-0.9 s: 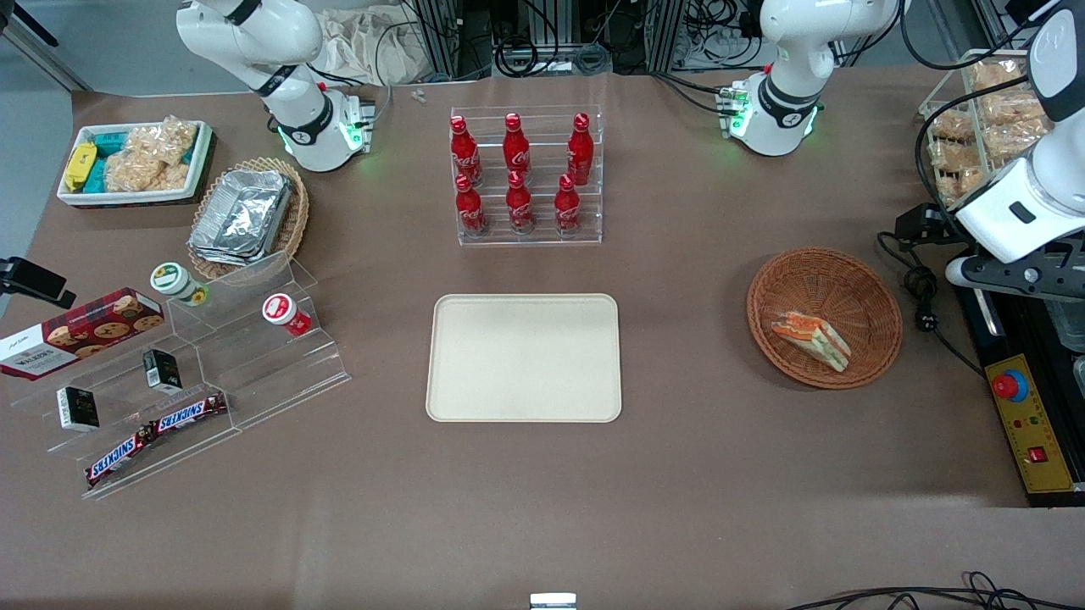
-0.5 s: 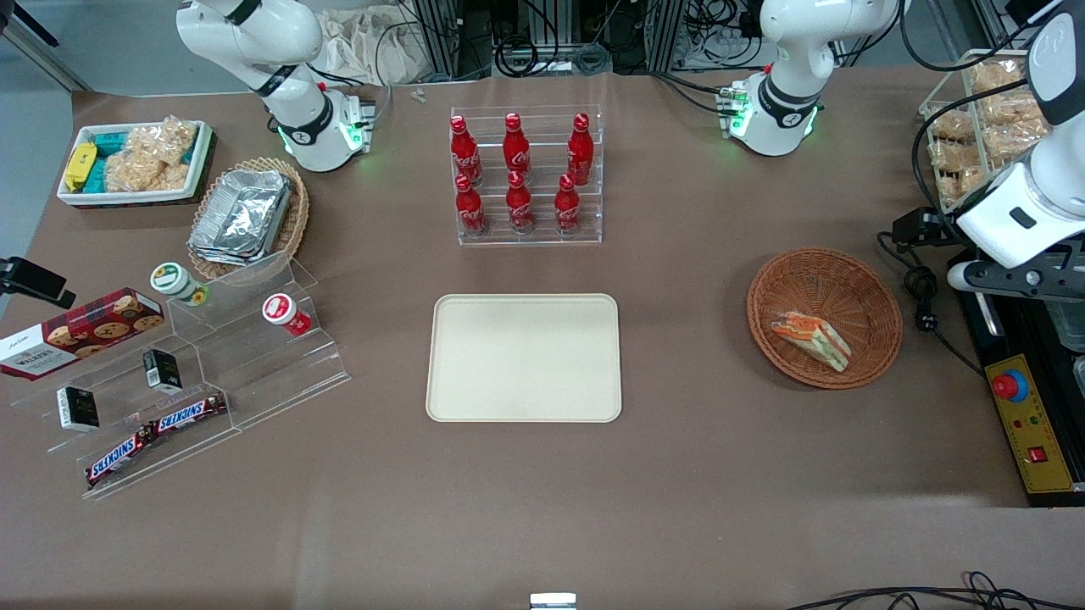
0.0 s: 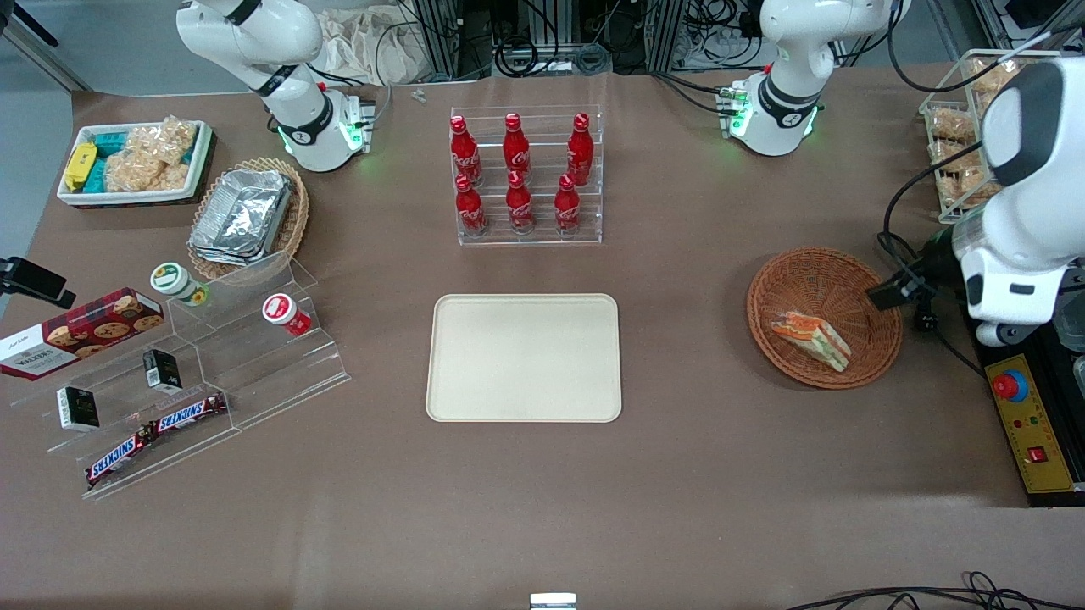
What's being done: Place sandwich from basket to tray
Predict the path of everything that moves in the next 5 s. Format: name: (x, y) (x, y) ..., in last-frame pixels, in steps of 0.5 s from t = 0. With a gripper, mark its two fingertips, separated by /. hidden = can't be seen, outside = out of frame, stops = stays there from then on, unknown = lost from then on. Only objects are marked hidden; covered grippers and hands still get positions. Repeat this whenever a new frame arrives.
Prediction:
wrapped triangular sandwich: (812, 339) (812, 339) (812, 339) (812, 339) (812, 339) (819, 337) (849, 318) (837, 303) (735, 310) (623, 337) (586, 361)
gripper: (881, 305)/(928, 268) (854, 356)/(865, 306) (834, 371)/(839, 323) (824, 361)/(831, 316) (822, 350)/(828, 319) (828, 344)/(831, 329) (871, 327)/(875, 317) (876, 304)/(885, 296) (726, 286)/(737, 282) (613, 326)/(623, 323) (577, 357)/(586, 355)

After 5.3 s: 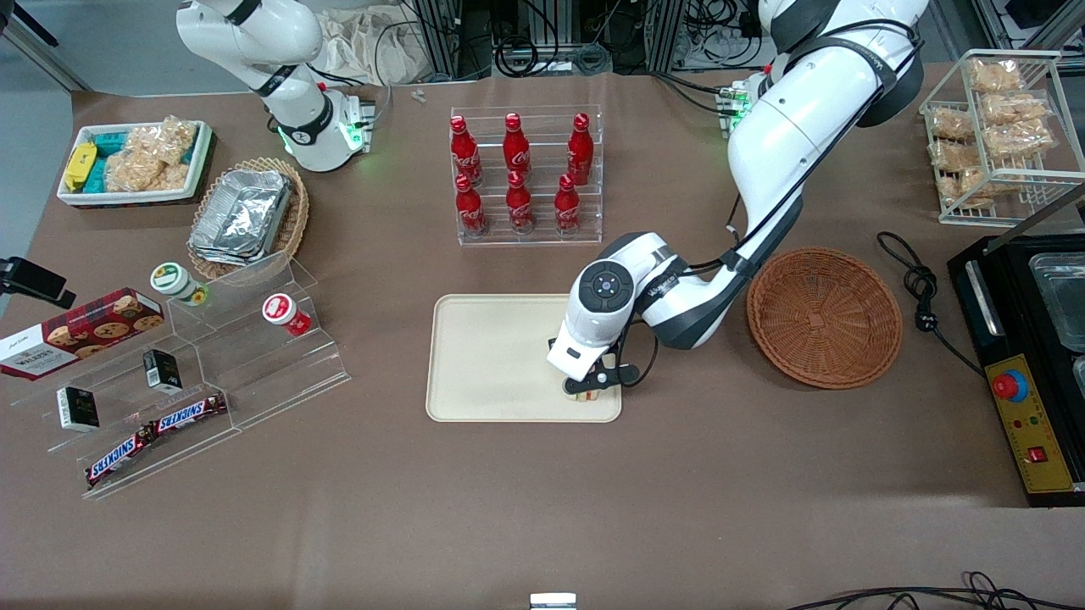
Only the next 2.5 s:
gripper: (577, 360)/(585, 358) (567, 363)/(597, 356) (583, 368)/(632, 354) (650, 350)/(704, 333) (774, 291)/(834, 281) (877, 258)/(942, 259)

